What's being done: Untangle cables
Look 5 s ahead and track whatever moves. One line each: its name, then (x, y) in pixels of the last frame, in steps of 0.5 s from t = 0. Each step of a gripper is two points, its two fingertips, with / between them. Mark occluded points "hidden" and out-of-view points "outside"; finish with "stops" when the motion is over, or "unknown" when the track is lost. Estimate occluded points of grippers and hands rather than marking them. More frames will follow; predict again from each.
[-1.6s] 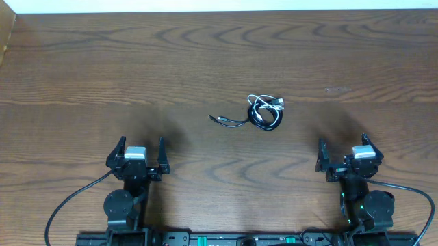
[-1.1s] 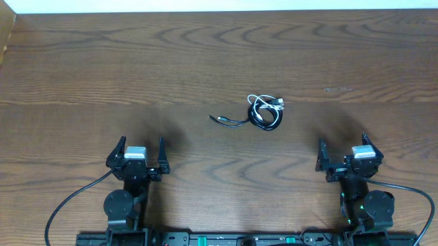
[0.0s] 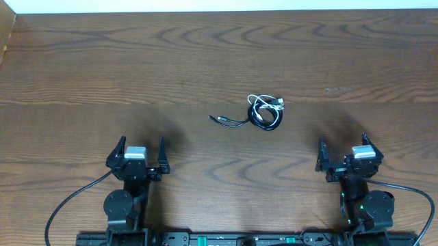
robot's left gripper: (126, 138)/(161, 140) (126, 138)/(161, 140) (126, 138)/(161, 140) (126, 138)/(161, 140) (126, 139)/(161, 139) (129, 146)/(162, 144) (132, 141)/(165, 139) (136, 143)/(169, 138) (137, 139)/(169, 133) (141, 122)/(172, 117) (143, 108)/(175, 104)
robot's right gripper: (321, 140)/(359, 136) (321, 140)/(359, 136) (321, 140)/(359, 136) (321, 140)/(359, 136) (320, 140)/(358, 136) (317, 141)/(354, 137) (314, 144)/(350, 141) (312, 137)/(348, 135) (310, 133)/(344, 130) stops

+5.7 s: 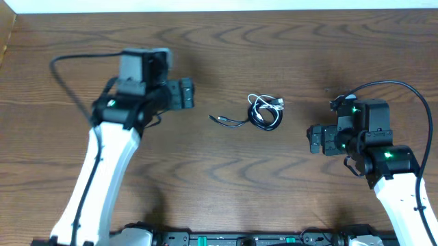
black cable: (259, 117) (259, 117) (259, 117) (263, 120) (268, 124) (268, 124) (268, 126) (269, 127) (272, 134) (276, 139) (277, 132)
white cable: (266, 107) (266, 107) (266, 108) (270, 111) (274, 114) (274, 114) (276, 117) (278, 118) (281, 126) (284, 133) (285, 126)
robot's left gripper: (161, 88)/(193, 88) (209, 90)/(238, 95) (232, 107)/(255, 111) (251, 119)/(262, 121) (252, 124)/(266, 127) (251, 120)/(264, 123) (253, 120)/(267, 122) (257, 124)/(259, 125) (263, 124)/(264, 124) (275, 133)/(276, 133) (276, 125)/(277, 125)
robot's right gripper: (308, 132)/(343, 130) (308, 132)/(343, 130) (308, 133)/(343, 131) (308, 134)/(343, 132) (308, 134)/(342, 132) (308, 134)/(342, 133) (307, 137)/(340, 136) (306, 139)/(340, 138) (295, 134)/(326, 132) (284, 136)/(309, 134) (289, 133)/(293, 132)

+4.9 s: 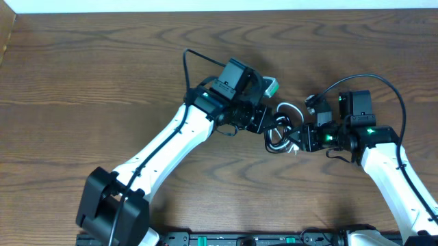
black cable: (277, 133) (275, 129) (263, 127) (258, 129) (266, 131) (263, 133) (263, 131) (263, 130) (259, 131) (248, 137) (257, 130)
white cable: (285, 128) (283, 124) (270, 123) (260, 124) (263, 124) (257, 123) (260, 123) (263, 124) (260, 128) (248, 139) (255, 129)
robot's left gripper: (275, 124)/(277, 125) (263, 129)/(264, 129) (241, 118)/(242, 119) (261, 119)/(262, 119) (267, 118)/(268, 119) (236, 112)/(237, 112) (249, 116)/(250, 116) (264, 117)/(264, 118) (266, 118)/(266, 118) (241, 121)/(242, 121) (254, 116)/(255, 117)
robot's right gripper: (287, 135)/(295, 133) (302, 138)/(305, 138) (297, 137)/(312, 139) (284, 128)/(301, 127) (284, 125)/(284, 125) (317, 142)/(319, 142) (291, 127)/(307, 129) (266, 132)/(278, 128) (283, 135)/(283, 135) (304, 139)/(315, 141) (271, 127)/(285, 125)

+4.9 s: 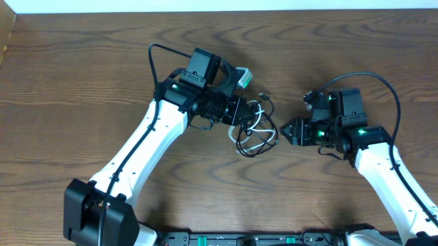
black cable: (256, 130) (262, 130) (266, 130) (257, 135) (246, 134) (234, 131) (246, 136) (248, 138) (248, 142) (249, 145) (249, 146)
white cable: (253, 128) (263, 127) (273, 121) (269, 124) (260, 125) (248, 125) (256, 130) (259, 131) (256, 132) stops
robot's left gripper: (252, 115)/(253, 116) (266, 115)/(267, 116) (256, 122)/(257, 122) (223, 120)/(225, 121) (206, 105)/(207, 105) (238, 110)/(239, 110) (255, 117)/(255, 117) (250, 114)/(261, 120) (229, 116)/(247, 123) stops
robot's right gripper: (281, 129)/(297, 130) (266, 126)/(275, 122) (280, 127)/(280, 127) (306, 138)/(306, 138) (322, 141)/(332, 144) (277, 116)/(296, 116) (262, 123)/(274, 118) (276, 127)/(276, 127) (273, 125)/(273, 125) (262, 126)/(262, 126) (261, 127)/(261, 127)

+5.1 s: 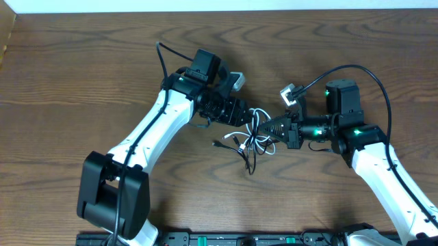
black cable: (249, 146) (250, 146) (252, 148) (264, 141) (277, 134) (285, 130) (288, 130) (290, 130) (283, 131) (273, 133) (263, 134)
white cable: (255, 133) (260, 131) (264, 130) (275, 127) (287, 125) (295, 124) (296, 124) (297, 124) (289, 123) (279, 123) (270, 122)
robot's left gripper: (235, 115)/(252, 119) (252, 128)/(267, 132) (240, 140)/(257, 144) (228, 148)/(243, 152) (213, 135)/(219, 136) (211, 121)/(230, 123) (243, 122)/(262, 127) (269, 125)/(289, 130) (268, 133)/(271, 133) (251, 124)/(252, 124) (266, 127)/(267, 127)
robot's right gripper: (261, 127)/(261, 127) (261, 127)/(261, 127) (265, 112)/(265, 112) (288, 84)/(288, 84) (321, 108)/(321, 108) (326, 136)/(329, 138) (307, 141)/(313, 143) (319, 146)/(329, 149) (321, 145)/(334, 149) (316, 135)/(327, 139) (297, 133)/(307, 135)

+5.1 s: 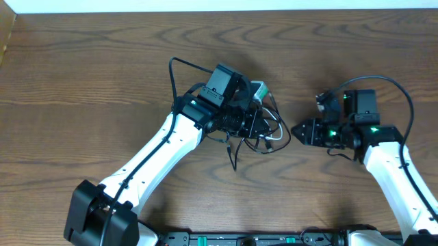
black cable: (261, 135) (257, 137) (254, 137) (251, 137) (250, 138) (245, 139) (212, 139) (215, 136) (242, 137) (238, 142) (234, 146)
white cable: (268, 122) (264, 125) (260, 126) (255, 125) (255, 126) (256, 133) (228, 124) (223, 117) (248, 121) (245, 125) (242, 129)
robot's left gripper: (267, 129)/(268, 129) (250, 136)/(251, 136) (248, 135)/(249, 135) (248, 135)/(249, 135) (246, 137)/(247, 137) (221, 138)/(223, 138) (181, 124)/(183, 124) (205, 123)/(206, 123) (239, 140)/(239, 141) (223, 145)/(224, 145) (219, 144)/(220, 144)
robot's right gripper: (292, 131)/(302, 132) (281, 139)/(289, 142) (271, 140)/(276, 142) (263, 140)/(268, 142) (267, 143)/(267, 143) (278, 144)/(278, 144) (364, 103)/(364, 103) (361, 101)/(368, 105) (302, 112)/(314, 115) (259, 121)/(269, 119) (245, 126)/(254, 124)

